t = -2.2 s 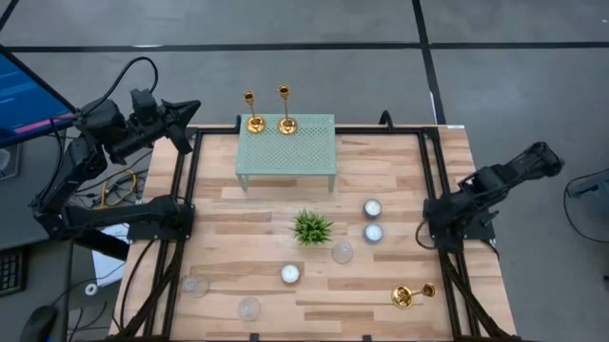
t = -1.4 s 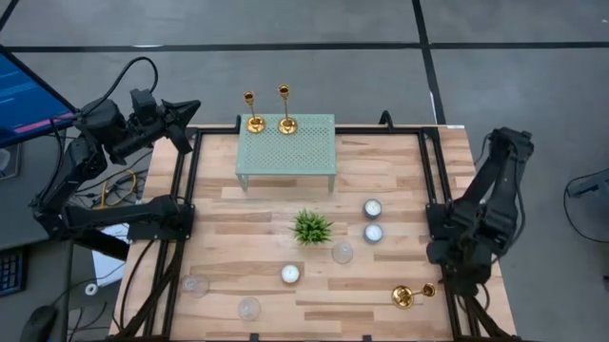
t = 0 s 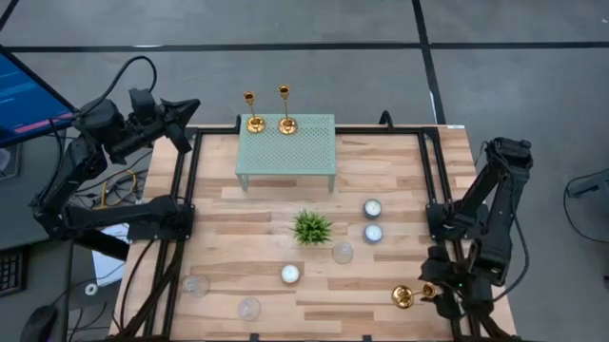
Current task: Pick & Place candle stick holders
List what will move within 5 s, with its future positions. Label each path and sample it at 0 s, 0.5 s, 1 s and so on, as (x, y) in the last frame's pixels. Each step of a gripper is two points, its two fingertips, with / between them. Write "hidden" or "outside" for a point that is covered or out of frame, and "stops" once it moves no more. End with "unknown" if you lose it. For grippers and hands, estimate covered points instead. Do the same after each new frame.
tall gold candlestick holder: (411, 295) (411, 295) (410, 295) (406, 291) (405, 290) (407, 291) (406, 285) (401, 268) (397, 251) (383, 222) (355, 175)
robot's right gripper: (424, 302)/(421, 282) (421, 301)/(417, 281) (417, 300)/(414, 281) (415, 293)/(415, 291) (414, 290)/(413, 285) (422, 301)/(418, 285) (413, 299)/(409, 284) (411, 301)/(408, 292) (402, 285)/(402, 285) (393, 187)/(393, 187) (359, 120)/(359, 120)

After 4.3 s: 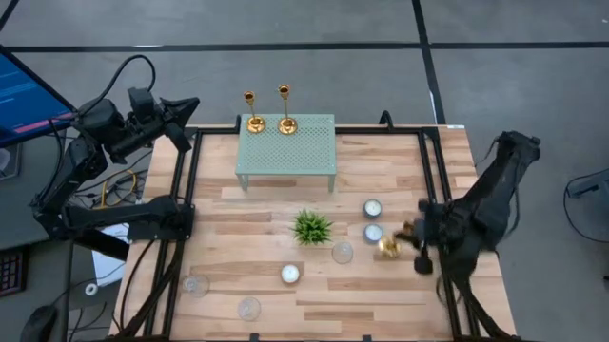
tall gold candlestick holder: (395, 241) (366, 194) (338, 147) (316, 110) stops
robot's left gripper: (205, 100)/(205, 100) (204, 100)/(205, 100) (204, 99)/(204, 100) (204, 99)/(204, 100) (204, 98)/(204, 99) (204, 98)/(204, 98) (204, 98)/(204, 98) (204, 98)/(204, 98) (217, 125)/(220, 131) (222, 160)/(224, 170) (221, 170)/(222, 180)
robot's right gripper: (394, 234)/(394, 234) (381, 138)/(381, 138) (326, 109)/(326, 108) (313, 102)/(313, 102) (312, 105)/(312, 105) (311, 106)/(312, 104) (310, 109)/(314, 100) (340, 112)/(347, 96) (391, 174)/(398, 160) (373, 225)/(377, 211) (358, 258)/(355, 240)

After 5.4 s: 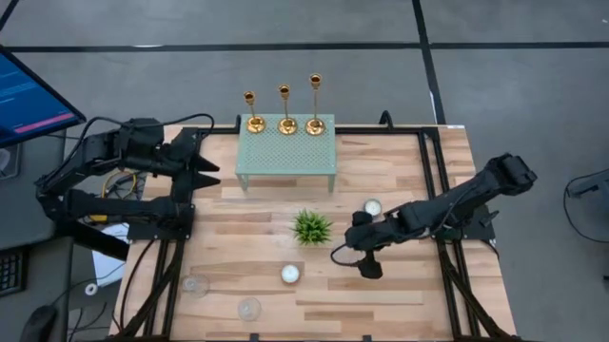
clear glass candlestick holder: (343, 253) (343, 253) (343, 253) (344, 247) (349, 231) (351, 222) hidden hidden hidden hidden hidden
robot's right gripper: (350, 267)/(346, 242) (342, 270)/(339, 247) (341, 264)/(340, 248) (339, 260)/(338, 251) (344, 256)/(344, 248) (339, 195)/(341, 187) (289, 153)/(293, 145) (253, 152)/(256, 144) (252, 146)/(256, 137) stops

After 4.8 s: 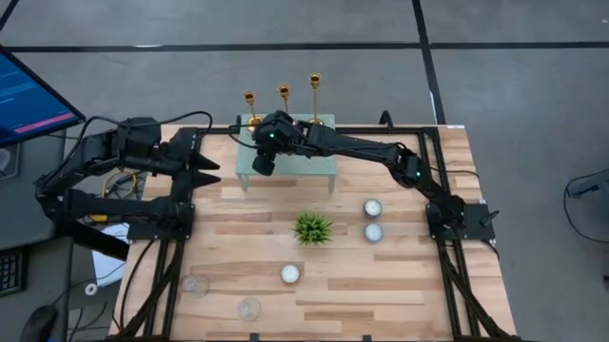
robot's left gripper: (222, 169)/(223, 181) (223, 168)/(223, 180) (227, 155)/(232, 167) (246, 153)/(255, 162) (267, 170)/(272, 176) (284, 164)/(284, 164) (277, 155)/(277, 155) (269, 149)/(269, 150) (265, 142)/(265, 142) (260, 138)/(260, 138) (276, 149)/(276, 149)
robot's right gripper: (256, 145)/(260, 137) (253, 146)/(259, 133) (263, 132)/(272, 112) (341, 124)/(353, 100) (374, 127)/(389, 104) (371, 134)/(387, 110) (373, 139)/(387, 115) stops

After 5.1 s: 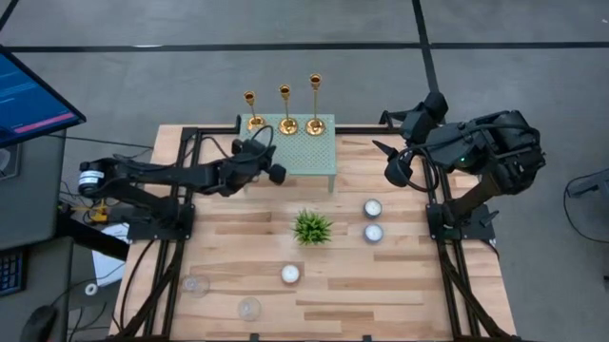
clear glass candlestick holder: (264, 148) (261, 144) (260, 143) (257, 141) stops
robot's left gripper: (277, 145)/(277, 145) (272, 135)/(272, 135) (270, 135)/(270, 135) (267, 134)/(267, 134) (262, 132)/(263, 132) (247, 172)/(247, 173) (213, 247)/(213, 251) (200, 263)/(200, 263) (186, 279)/(187, 281) (188, 275)/(187, 289) (185, 272)/(186, 288)

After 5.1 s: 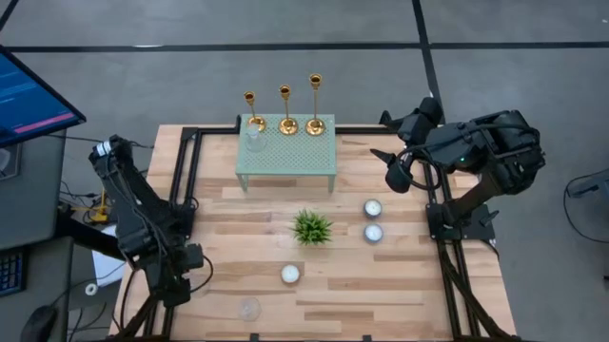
clear glass candlestick holder: (195, 285) (195, 285) (193, 283) (192, 283) (192, 283) (192, 282) (195, 278) (209, 262) (227, 241) (253, 214) (272, 182)
robot's left gripper: (185, 273)/(186, 288) (184, 273)/(185, 293) (183, 264)/(186, 284) (184, 268)/(186, 286) (185, 266)/(187, 283) (187, 272)/(188, 279) (192, 275)/(193, 276) (208, 265)/(209, 265) (226, 244)/(226, 244) (244, 212)/(244, 212) (263, 180)/(263, 179)

